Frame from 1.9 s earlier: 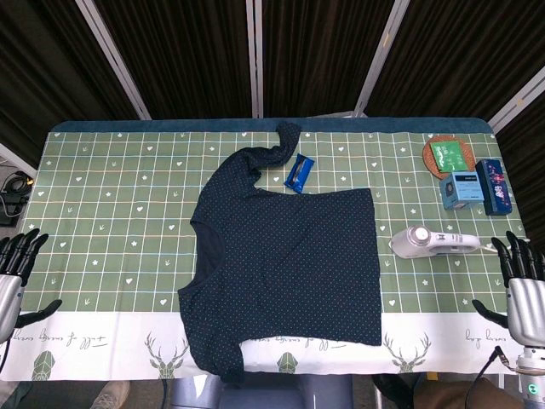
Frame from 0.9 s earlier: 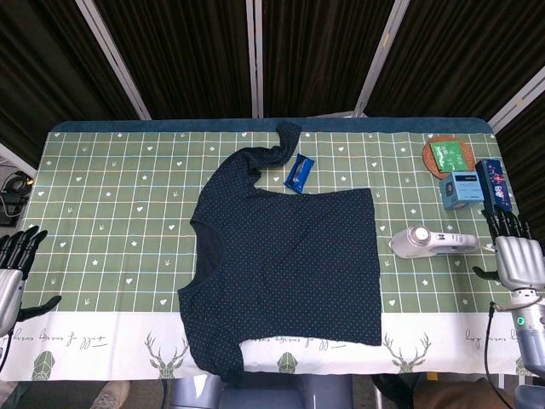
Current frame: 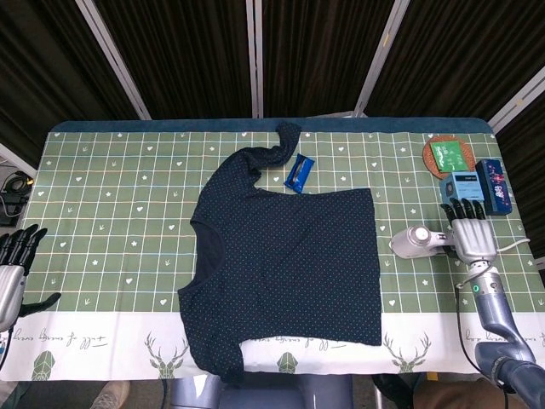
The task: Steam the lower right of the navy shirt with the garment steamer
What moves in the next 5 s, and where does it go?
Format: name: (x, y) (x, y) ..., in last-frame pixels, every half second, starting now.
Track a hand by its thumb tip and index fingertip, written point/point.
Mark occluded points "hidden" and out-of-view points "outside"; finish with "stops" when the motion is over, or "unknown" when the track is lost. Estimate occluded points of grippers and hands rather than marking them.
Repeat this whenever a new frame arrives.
white garment steamer: (433, 242) (433, 242) (432, 237) (429, 233) (377, 240) (335, 284) (321, 296) (330, 288) (347, 283) (353, 286) (338, 304)
right robot hand: (444, 246)/(441, 204) (438, 246)/(431, 203) (435, 241)/(432, 216) (434, 239)/(430, 216) (389, 243)/(376, 216) (335, 278)/(323, 259) (317, 287)/(306, 270) (328, 280)/(317, 262) (346, 274)/(336, 257) (352, 277)/(342, 259) (334, 295)/(323, 278)

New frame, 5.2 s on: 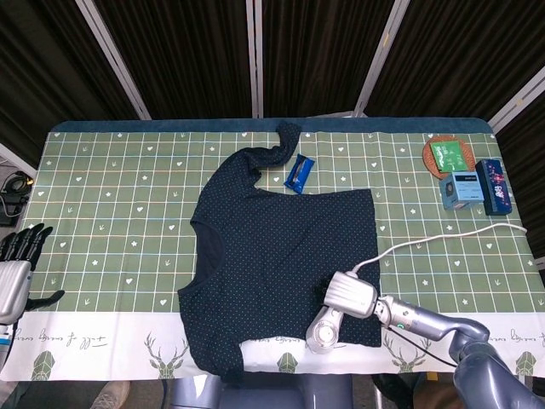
white garment steamer: (332, 313) (349, 288) (362, 278) (347, 295) (342, 302) (357, 285) (357, 288) (351, 298) (359, 297) (370, 291) (360, 307)
left robot hand: (64, 291)/(53, 228) (66, 291)/(54, 228) (67, 293)/(57, 229) (68, 294)/(58, 230) (69, 294)/(59, 230) (70, 295)/(60, 231) stops
right robot hand: (327, 303)/(315, 288) (347, 279)/(337, 261) (361, 268)/(351, 251) (345, 285)/(334, 268) (339, 292)/(328, 276) (357, 274)/(347, 257) (356, 277)/(346, 260) (350, 288)/(339, 270) (358, 287)/(347, 269) (370, 282)/(359, 265) (359, 298)/(348, 280)

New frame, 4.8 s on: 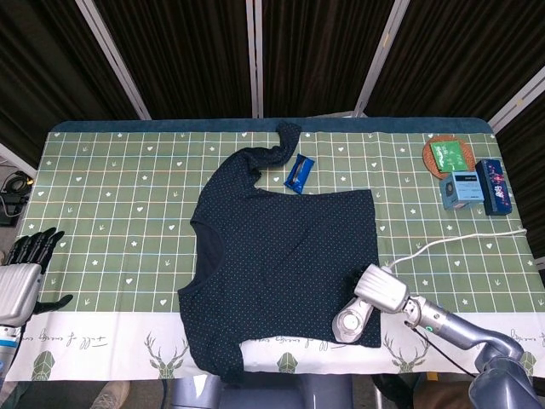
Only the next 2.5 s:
white garment steamer: (359, 306) (362, 308) (381, 288) (410, 245) (431, 239) (431, 241)
right robot hand: (358, 297)/(347, 279) (360, 299)/(349, 281) (381, 278)/(370, 260) (417, 245)/(405, 220) (439, 242)/(425, 206) (434, 251)/(423, 199)

